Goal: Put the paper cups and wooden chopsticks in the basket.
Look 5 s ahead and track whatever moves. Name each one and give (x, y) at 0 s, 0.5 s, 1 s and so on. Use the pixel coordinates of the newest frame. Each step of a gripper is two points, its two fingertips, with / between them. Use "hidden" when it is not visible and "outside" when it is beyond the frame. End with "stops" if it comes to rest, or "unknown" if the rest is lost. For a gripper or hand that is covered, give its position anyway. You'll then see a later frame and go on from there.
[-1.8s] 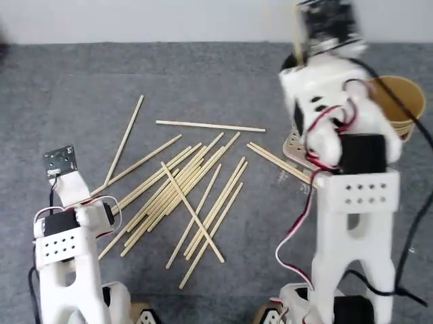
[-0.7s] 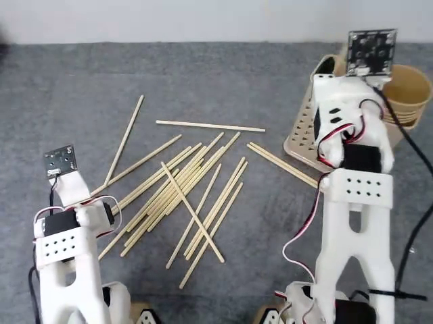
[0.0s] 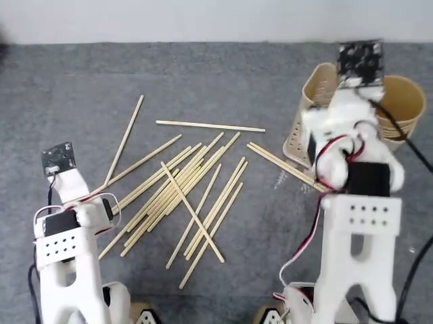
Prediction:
wooden chopstick: (134, 166) (134, 166) (134, 166) (134, 166) (134, 166) (135, 166) (139, 171) (142, 175) (141, 174) stops
left gripper: (90, 218)/(103, 215) (91, 201)/(108, 202) (101, 159)/(118, 170) (110, 143)/(131, 157) (119, 144)/(142, 161) (116, 144)/(139, 159) (108, 138)/(129, 149) (110, 141)/(132, 153) (118, 152)/(140, 167) (126, 162)/(148, 182) (136, 171)/(155, 191)
right gripper: (321, 132)/(342, 134) (291, 181)/(309, 182) (271, 194)/(287, 196) stops

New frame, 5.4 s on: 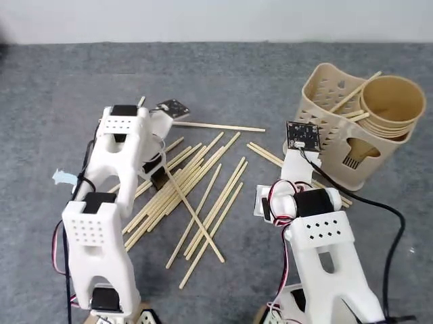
wooden chopstick: (138, 171) (138, 171) (138, 171) (138, 171) (138, 171) (140, 172) (132, 156) (141, 114) (185, 73) (249, 17) (315, 30)
left gripper: (145, 176)/(160, 191) (141, 171)/(155, 185) (137, 166)/(150, 178) (138, 164)/(151, 178) (139, 164)/(153, 180) (144, 165)/(152, 174) (137, 151)/(142, 157) (140, 119)/(145, 123) (181, 76)/(188, 78) (238, 1)/(248, 1) (309, 19)/(317, 19)

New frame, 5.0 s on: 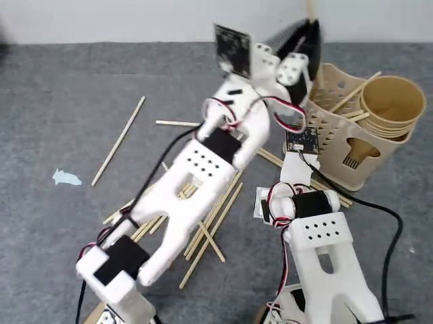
wooden chopstick: (315, 30) (321, 71) (332, 92) (336, 101) (336, 101) (336, 101) (336, 101) (336, 101) (336, 101) (336, 101) hidden
wooden chopstick: (217, 211) (217, 211) (217, 211) (217, 211) (217, 211) (217, 210) (218, 209) (224, 198) (247, 154) (290, 85) (354, 29)
wooden chopstick: (212, 236) (212, 236) (212, 236) (212, 236) (212, 236) (211, 235) (211, 232) (220, 225) (245, 183) (285, 113) (348, 44)
wooden chopstick: (194, 211) (194, 211) (194, 211) (194, 211) (194, 211) (193, 211) (191, 213) (183, 217) stops
left gripper: (309, 19)/(317, 19) (301, 54)/(317, 57) (225, 67)/(244, 66) (153, 89)/(173, 85) (110, 114)/(129, 108) (94, 134)/(112, 126) (101, 156)/(117, 150) (112, 184)/(125, 179) (119, 193)/(128, 190) (122, 197)/(129, 196) (122, 196)/(128, 196)
right gripper: (271, 198)/(287, 200) (269, 199)/(286, 201) (263, 204)/(279, 205) (243, 208)/(260, 209) (222, 204)/(240, 207) (216, 200)/(231, 203) (224, 192)/(230, 194) (225, 185)/(231, 186) (243, 149)/(251, 149) (288, 63)/(298, 63) (358, 3)/(370, 5)

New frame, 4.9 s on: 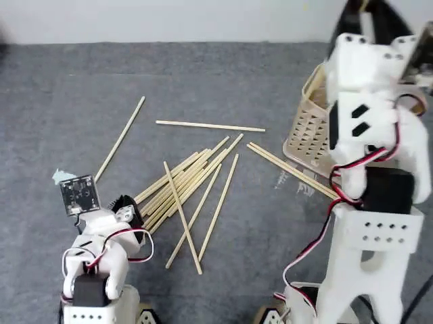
wooden chopstick: (359, 20) (335, 66) (321, 93) stops
wooden chopstick: (352, 37) (334, 71) (324, 91) stops
left gripper: (122, 196)/(128, 196) (122, 195)/(128, 195) (122, 195)/(129, 194) (122, 194)/(133, 193) (117, 189)/(125, 189) (113, 185)/(118, 185) (115, 185)/(123, 188) (120, 185)/(134, 196) (128, 185)/(142, 197) (136, 185)/(149, 199) (139, 185)/(153, 199)
right gripper: (359, 0)/(369, 0) (355, 17)/(376, 24) (336, 65)/(362, 76) (296, 162)/(316, 167) (274, 194)/(291, 199) (263, 205)/(280, 209) stops

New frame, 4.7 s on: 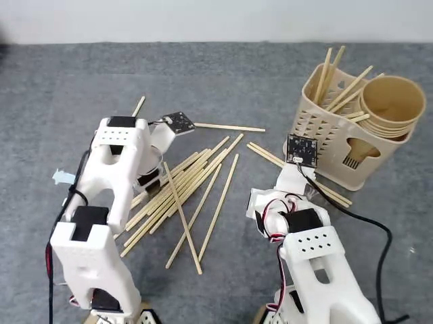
wooden chopstick: (150, 188) (150, 188) (149, 184) (143, 176) (137, 169) (131, 162) (131, 162) (131, 164) stops
wooden chopstick: (160, 184) (160, 184) (160, 181) (154, 173) (148, 166) (141, 159) (141, 158) (143, 162) (145, 166) stops
wooden chopstick: (166, 204) (166, 204) (166, 204) (166, 204) (166, 204) (166, 204) (166, 204) (166, 204) (166, 204) (164, 202) (160, 197)
left gripper: (139, 185)/(152, 199) (139, 184)/(153, 198) (145, 178)/(155, 192) (140, 170)/(153, 185) (136, 161)/(151, 179) (131, 153)/(149, 172) (137, 153)/(145, 163) (139, 161)/(150, 175) (140, 169)/(155, 188) (143, 178)/(158, 197) (147, 190)/(157, 202)

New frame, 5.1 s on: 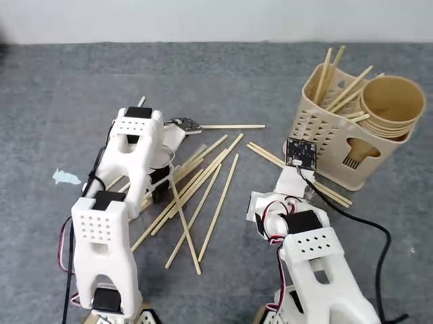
wooden chopstick: (163, 186) (159, 182) (146, 167) (137, 149) (183, 72) (259, 22) (308, 41) (335, 86) (338, 107) stops
wooden chopstick: (159, 196) (160, 193) (165, 185) stops
wooden chopstick: (139, 208) (143, 205) (156, 197) stops
left gripper: (148, 192)/(157, 203) (148, 190)/(154, 197) (142, 172)/(147, 178) (139, 146)/(145, 150) (181, 65)/(189, 67) (257, 10)/(266, 10) (305, 21)/(319, 25) (328, 54)/(350, 65) (265, 47)/(287, 56) (150, 87)/(173, 90) (51, 140)/(76, 136)
right gripper: (263, 207)/(280, 211) (263, 207)/(280, 211) (263, 207)/(280, 211) (263, 207)/(280, 211) (263, 207)/(280, 211) (261, 208)/(278, 212) (259, 209)/(276, 213) (259, 209)/(276, 213) (259, 209)/(276, 213) (244, 210)/(262, 212) (224, 212)/(242, 212)

